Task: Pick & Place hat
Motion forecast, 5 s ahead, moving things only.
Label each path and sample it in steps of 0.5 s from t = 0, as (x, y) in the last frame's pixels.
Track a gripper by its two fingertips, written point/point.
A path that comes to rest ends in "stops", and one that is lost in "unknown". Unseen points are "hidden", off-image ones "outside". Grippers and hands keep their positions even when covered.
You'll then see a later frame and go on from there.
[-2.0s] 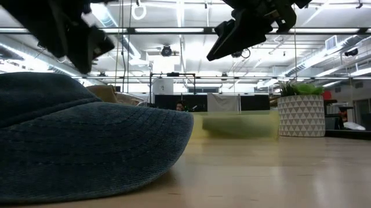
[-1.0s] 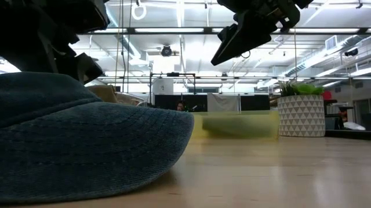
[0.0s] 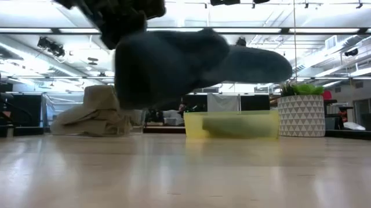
blue denim cap: (188, 67) (189, 79) (190, 91) (194, 96) (212, 98) (232, 99) (232, 105) (233, 110) stops
robot's left gripper: (161, 70)/(161, 70) (183, 66)/(183, 65) (171, 72)/(171, 71) (174, 68)/(173, 66) (182, 79)/(183, 74) (184, 79)/(186, 73) (185, 78)/(187, 72) (185, 77)/(187, 72) (182, 76)/(184, 70) (165, 27)/(165, 16) (120, 21)/(121, 16)
robot's right gripper: outside (224, 53)/(197, 45) (221, 102)/(203, 91) (208, 96)/(207, 95) (213, 97)/(213, 96) (220, 61)/(220, 60) (216, 72)/(216, 72) (222, 107)/(222, 107) (227, 101)/(226, 96) (240, 21)/(240, 23) (277, 17)/(273, 23)

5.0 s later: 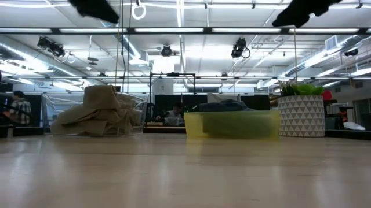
robot's left gripper: (120, 21)/(121, 16) (105, 55)/(104, 51) (97, 41)/(94, 37) (97, 44)/(95, 41) (92, 48)/(83, 43) stops
robot's right gripper: (277, 17)/(273, 23) (288, 29)/(283, 36) (307, 9)/(299, 18) (307, 25)/(297, 34) (307, 27)/(297, 36) (306, 33)/(296, 41) (305, 37)/(295, 45) (305, 40)/(295, 48) stops

